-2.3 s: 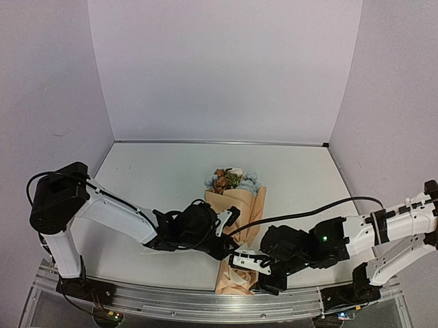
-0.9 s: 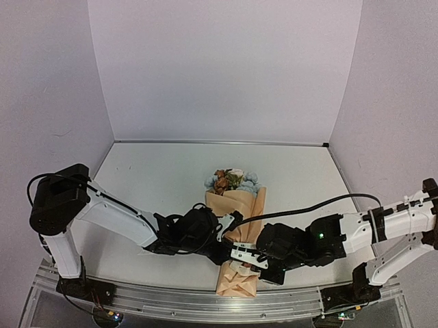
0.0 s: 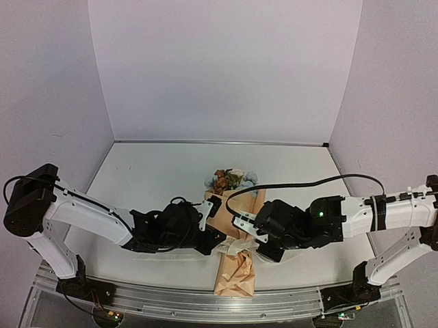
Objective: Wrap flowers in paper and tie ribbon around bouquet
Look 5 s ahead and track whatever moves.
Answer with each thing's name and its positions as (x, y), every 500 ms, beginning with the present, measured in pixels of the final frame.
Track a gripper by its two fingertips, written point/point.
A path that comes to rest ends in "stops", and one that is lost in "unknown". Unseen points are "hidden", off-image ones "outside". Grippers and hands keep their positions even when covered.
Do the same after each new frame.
cream printed ribbon: (228, 249) (222, 249) (221, 249) (215, 249) (212, 249) (212, 248) (212, 248) (212, 248) (212, 248) (216, 246) (218, 245)
left gripper: (226, 236)/(224, 239) (206, 235)/(205, 238) (196, 234)/(196, 238) (179, 238)/(178, 242) (174, 239)/(173, 244) (177, 238)/(176, 243) (181, 237)/(179, 241) stops
right gripper: (255, 249)/(257, 252) (264, 249)/(266, 252) (275, 253)/(276, 256) (275, 255)/(276, 258) (274, 255)/(276, 258) (266, 258)/(269, 262) (254, 255)/(257, 260) (253, 252)/(256, 256) (256, 250)/(259, 254) (262, 247)/(263, 250) (265, 244)/(266, 248)

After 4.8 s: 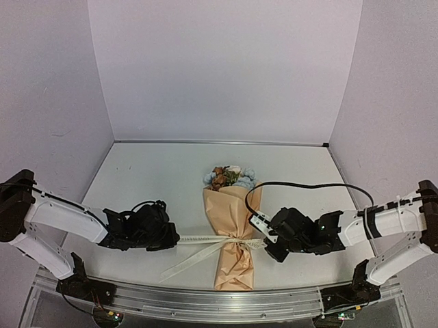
bouquet in peach paper: (233, 221) (233, 221) (229, 223) (226, 223) (226, 223) (226, 223) (226, 220) stops
left gripper: (180, 236)/(179, 241) (179, 235)/(177, 238) (174, 236)/(173, 239) (173, 236)/(172, 241) (174, 236)/(172, 241) (173, 236)/(172, 240) (171, 235)/(170, 240) stops
right gripper: (264, 245)/(266, 249) (266, 243)/(268, 247) (264, 249)/(266, 253) (266, 254)/(269, 258) (262, 253)/(266, 258) (258, 252)/(263, 258) (263, 243)/(266, 248) (269, 237)/(271, 241) (275, 237)/(277, 243) (265, 241)/(267, 248) (249, 243)/(251, 249)

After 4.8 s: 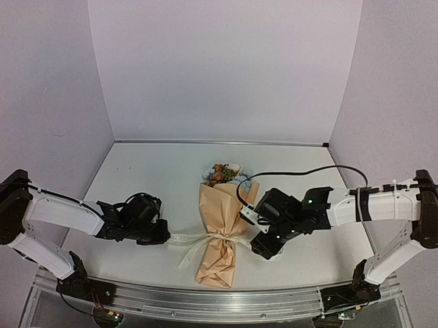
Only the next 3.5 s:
left gripper: (170, 234)/(169, 238) (170, 234)/(168, 238) (169, 233)/(168, 237) (168, 233)/(167, 236) (169, 233)/(168, 236) (170, 233)/(168, 236) (174, 215)/(173, 219) (166, 180)/(166, 184)
right gripper: (250, 243)/(253, 250) (248, 243)/(250, 248) (246, 242)/(248, 246) (244, 241)/(246, 244) (248, 240)/(250, 244) (251, 239)/(253, 243) (258, 235)/(261, 247) (297, 236)/(294, 244)

